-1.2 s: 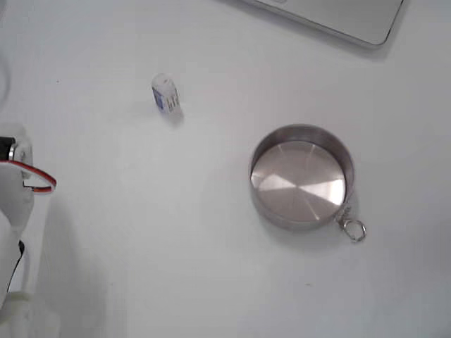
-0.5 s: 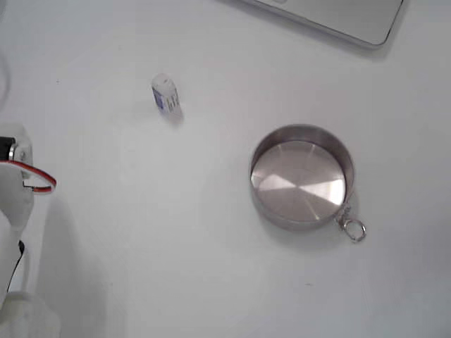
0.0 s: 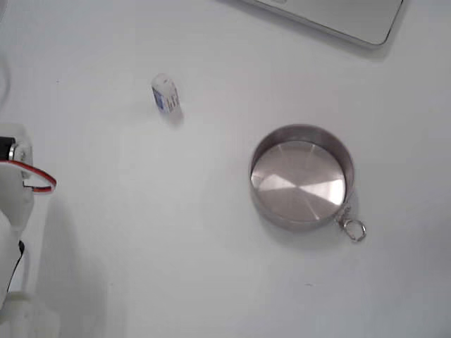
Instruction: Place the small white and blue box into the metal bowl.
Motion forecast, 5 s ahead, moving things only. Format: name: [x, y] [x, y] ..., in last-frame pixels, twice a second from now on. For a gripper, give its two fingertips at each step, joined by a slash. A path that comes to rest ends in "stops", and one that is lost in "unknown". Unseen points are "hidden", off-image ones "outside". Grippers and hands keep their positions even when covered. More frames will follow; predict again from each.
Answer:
white robot gripper: outside outside outside outside [107, 39]/[115, 41] [138, 80]/[147, 82] [140, 111]/[177, 118] [145, 95]/[189, 102] [150, 81]/[198, 88] [154, 78]/[200, 86] [154, 80]/[191, 86]

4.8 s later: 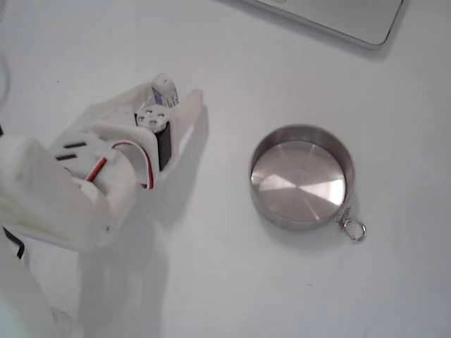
small white and blue box: [166, 94] [163, 93] [159, 96] [183, 88] [260, 110] [269, 127] [278, 144] [285, 149] [277, 163] stops
white robot gripper: [154, 83]/[200, 92] [154, 76]/[181, 80] [159, 77]/[176, 81] [188, 63]/[206, 70] [274, 84]/[288, 95] [282, 102]/[296, 113] [291, 120]/[305, 131] [296, 124]/[314, 137] [273, 113]/[289, 123] [239, 94]/[244, 99] outside

